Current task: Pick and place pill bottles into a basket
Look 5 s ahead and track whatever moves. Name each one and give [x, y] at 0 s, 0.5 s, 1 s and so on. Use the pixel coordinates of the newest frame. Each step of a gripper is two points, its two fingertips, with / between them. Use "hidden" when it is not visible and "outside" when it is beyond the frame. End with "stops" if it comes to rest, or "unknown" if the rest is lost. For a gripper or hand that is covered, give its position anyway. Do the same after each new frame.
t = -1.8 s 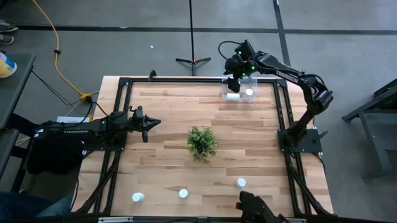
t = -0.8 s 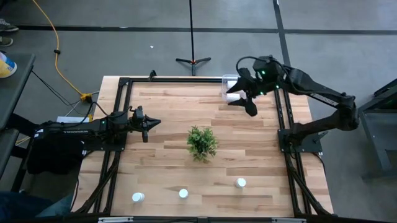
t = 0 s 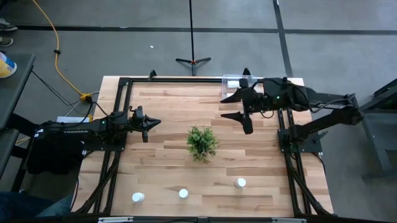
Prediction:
robot's right gripper: [221, 115]/[221, 103] [199, 131]/[198, 119] [206, 143]/[207, 132] [189, 133]/[186, 120] [207, 130]/[207, 121] [237, 148]/[235, 138] [242, 165]/[240, 156] [239, 183]/[235, 173] [241, 190]/[237, 180] stops

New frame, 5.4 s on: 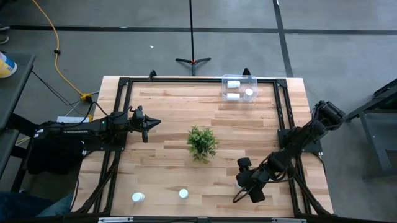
white pill bottle: [241, 183] [241, 183] [241, 183] [241, 183] [241, 183] [241, 183] [238, 178] [235, 164] [233, 149] [232, 135] [232, 121]
robot's right gripper: [241, 191]/[238, 181] [242, 189]/[239, 179] [243, 190]/[239, 180] [243, 189]/[240, 181] [242, 188]/[240, 181] [241, 187]/[239, 180] [236, 180]/[236, 174] [234, 166]/[234, 160] [231, 152]/[231, 146] [229, 139]/[229, 133] [229, 124]/[230, 119]

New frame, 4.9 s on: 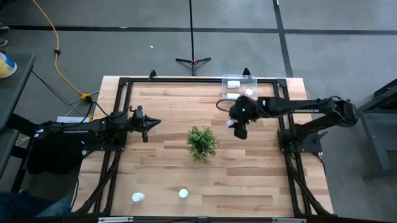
white pill bottle: [232, 123] [234, 109] [238, 90] [241, 85] [245, 80] [247, 78] [248, 81] [249, 82] stops
robot's right gripper: [229, 127]/[230, 121] [232, 113]/[233, 108] [235, 92]/[237, 87] [242, 77]/[245, 73] [245, 76]/[248, 72] [243, 78]/[246, 74] [247, 79]/[250, 75] [246, 83]/[249, 79] [246, 83]/[249, 79] [246, 84]/[250, 79] [245, 79]/[248, 74]

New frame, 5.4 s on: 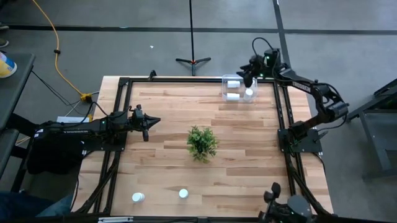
robot's left gripper: [160, 119]/[160, 120] [160, 119]/[160, 120] [160, 119]/[160, 120] [160, 119]/[160, 120] [160, 119]/[160, 120] [160, 119]/[160, 120] [160, 118]/[160, 118] [160, 119]/[161, 120] [160, 116]/[160, 123] [163, 117]/[162, 120] [160, 137]/[162, 141]
robot's right gripper: [237, 72]/[240, 68] [233, 76]/[236, 71] [225, 90]/[225, 85] [225, 103]/[225, 102] [243, 111]/[243, 111] [252, 112]/[252, 112] stops

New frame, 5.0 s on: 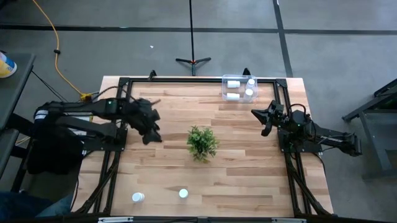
robot's left gripper: [160, 137]/[162, 141] [150, 153]/[151, 158] [140, 169]/[141, 174] [135, 185]/[136, 191] [133, 188]/[133, 195] [137, 187]/[139, 199] [137, 190]/[139, 201] [135, 191]/[138, 202] [134, 192]/[137, 203] [136, 191]/[138, 201] [137, 192]/[138, 200]

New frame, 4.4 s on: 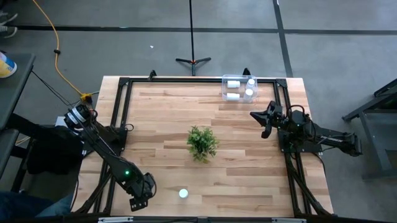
white pill bottle: hidden hidden hidden hidden hidden hidden [172, 164] [174, 146] [182, 123] [193, 106] [199, 103]
robot's left gripper: [135, 191]/[137, 202] [137, 192]/[138, 200] [137, 192]/[138, 200] [140, 195]/[142, 203] [147, 194]/[149, 202] [160, 181]/[163, 188] [170, 160]/[172, 168] [170, 143]/[170, 151] [177, 122]/[177, 129] [193, 100]/[195, 106] [201, 99]/[203, 105]
robot's right gripper: [250, 113]/[250, 113] [250, 113]/[250, 113] [250, 113]/[250, 113] [250, 113]/[250, 113] [250, 113]/[250, 113] [250, 113]/[250, 113] [250, 113]/[250, 113] [250, 113]/[250, 113] [250, 113]/[250, 113] [251, 110]/[251, 110] [251, 110]/[253, 106]

